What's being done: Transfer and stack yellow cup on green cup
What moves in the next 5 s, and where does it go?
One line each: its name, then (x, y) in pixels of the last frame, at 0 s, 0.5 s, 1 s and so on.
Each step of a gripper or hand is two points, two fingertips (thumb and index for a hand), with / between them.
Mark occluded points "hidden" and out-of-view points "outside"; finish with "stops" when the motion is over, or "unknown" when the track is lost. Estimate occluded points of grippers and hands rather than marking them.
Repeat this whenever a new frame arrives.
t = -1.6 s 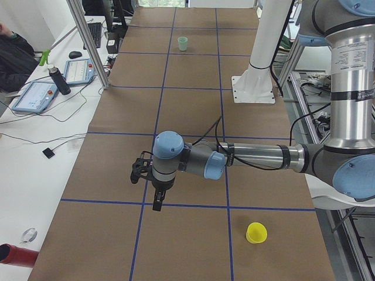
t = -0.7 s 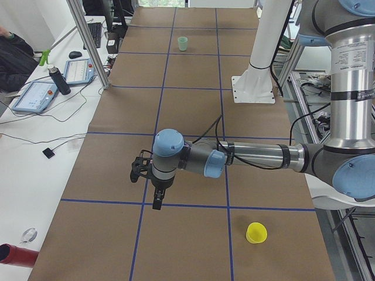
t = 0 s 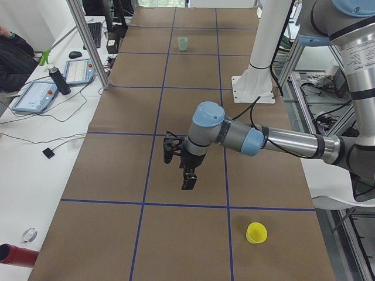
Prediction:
robot's left gripper: (183, 189)/(181, 169) (201, 183)/(194, 165) (217, 176)/(203, 163) (227, 177)/(208, 170) (236, 183)/(216, 180) (245, 190)/(224, 191) (247, 195)/(227, 198) (247, 201)/(227, 205) (253, 209)/(234, 215) (258, 213)/(240, 221) (263, 222)/(245, 231)

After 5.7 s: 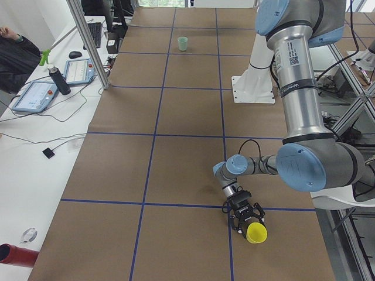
yellow cup: (256, 233) (256, 234) (256, 235) (239, 230) (219, 225) (200, 220) (178, 186) (156, 147) (137, 111) (144, 92) (164, 79)
bystander's hand: (4, 28)/(0, 30) (3, 27)/(0, 30) (3, 26)/(0, 29) (3, 26)/(0, 29) (3, 26)/(0, 28) (2, 26)/(0, 28) (2, 25)/(0, 28) (2, 25)/(0, 28) (2, 25)/(0, 28) (2, 24)/(0, 27) (3, 21)/(0, 21)
robot's left gripper: (264, 228)/(246, 238) (263, 232)/(246, 241) (264, 235)/(248, 243) (269, 241)/(256, 248) (275, 240)/(260, 247) (217, 227)/(201, 229) (171, 194)/(158, 193) (144, 149)/(135, 145) (141, 119)/(138, 111) (145, 100)/(146, 91) (158, 85)/(164, 78)

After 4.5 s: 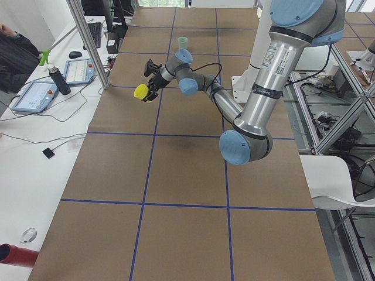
yellow cup: (143, 93) (163, 80) (181, 68) (186, 64) (190, 60) (191, 59) (193, 59) (195, 60) (196, 60) stops
bystander's hand: (2, 25)/(0, 28) (3, 22)/(0, 21) (4, 19)/(1, 15) (5, 18)/(1, 15) (6, 18)/(2, 14) (6, 17)/(1, 14) (5, 18)/(1, 15) (3, 19)/(0, 16) stops
robot's left gripper: (144, 101)/(145, 92) (156, 86)/(162, 78) (179, 72)/(187, 66) (189, 62)/(198, 57) (189, 64)/(198, 59) (189, 64)/(198, 59) (191, 65)/(199, 61) (193, 66)/(202, 61) (195, 66)/(203, 61) (196, 65)/(205, 60) (197, 63)/(206, 58)
robot's right gripper: (190, 8)/(190, 5) (189, 9)/(188, 7) (186, 11)/(186, 9) (183, 15)/(183, 14) (177, 27)/(177, 26) (178, 39)/(179, 38) (184, 46)/(185, 45) (190, 51)/(189, 50) (192, 53)/(191, 52) (195, 55)/(194, 54) (196, 57)/(195, 56)

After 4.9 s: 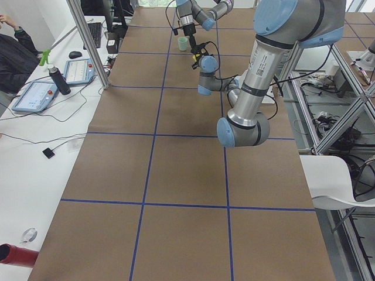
yellow cup: (199, 59) (199, 59) (200, 59) (200, 59) (200, 59) (200, 59) (200, 58) (199, 58) (198, 57) (195, 56) (191, 54)
bystander's hand: (2, 20)/(0, 17) (2, 20)/(0, 17) (2, 20)/(0, 17) (2, 21)/(0, 17) (2, 21)/(0, 18) (2, 22)/(0, 19) (2, 22)/(0, 19) (2, 24)/(0, 21) (1, 27)/(0, 24) stops
robot's left gripper: (196, 63)/(205, 59) (198, 63)/(206, 58) (198, 63)/(207, 58) (199, 63)/(208, 59) (199, 63)/(208, 58) (199, 64)/(207, 59) (199, 63)/(207, 58) (198, 62)/(209, 53) (198, 61)/(208, 52) (197, 61)/(207, 51) (195, 61)/(204, 50)

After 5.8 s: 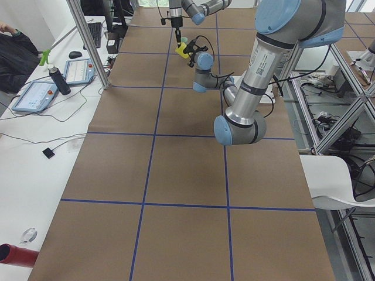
yellow cup: (183, 50) (175, 43) (168, 35) (168, 29) (174, 25) (177, 28) (180, 31) stops
bystander's hand: (1, 28)/(0, 25) (1, 26)/(0, 23) (1, 25)/(0, 21) (1, 23)/(0, 20) stops
robot's left gripper: (191, 61)/(201, 50) (179, 66)/(188, 56) (168, 79)/(176, 68) (164, 91)/(171, 79) (157, 98)/(164, 86) (153, 103)/(160, 91) (153, 106)/(160, 93) stops
robot's right gripper: (180, 50)/(180, 50) (170, 44)/(170, 44) (164, 33)/(164, 32) (166, 27)/(166, 26) (172, 21)/(172, 21) (175, 22)/(175, 22) (179, 28)/(179, 28) stops

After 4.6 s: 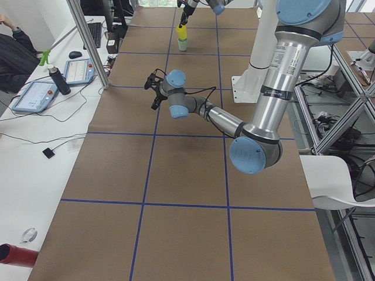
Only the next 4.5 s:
yellow cup: (182, 33) (181, 33) (181, 34) (181, 34) (181, 35) (181, 35) (181, 36) (181, 38) (182, 40) (182, 42)
bystander's hand: (2, 21)/(0, 18) (2, 21)/(0, 18) (2, 21)/(0, 18) (2, 21)/(0, 18) (2, 21)/(0, 18) (1, 22)/(0, 19) (1, 23)/(0, 20) (1, 24)/(0, 21) (1, 25)/(0, 22) (2, 26)/(0, 26)
robot's left gripper: (153, 106)/(160, 94) (153, 107)/(160, 95) (153, 107)/(160, 95) (153, 108)/(160, 95) (153, 108)/(160, 95) (153, 108)/(160, 95) (153, 108)/(160, 95) (153, 108)/(160, 95) (152, 108)/(159, 96) (139, 118)/(148, 105)

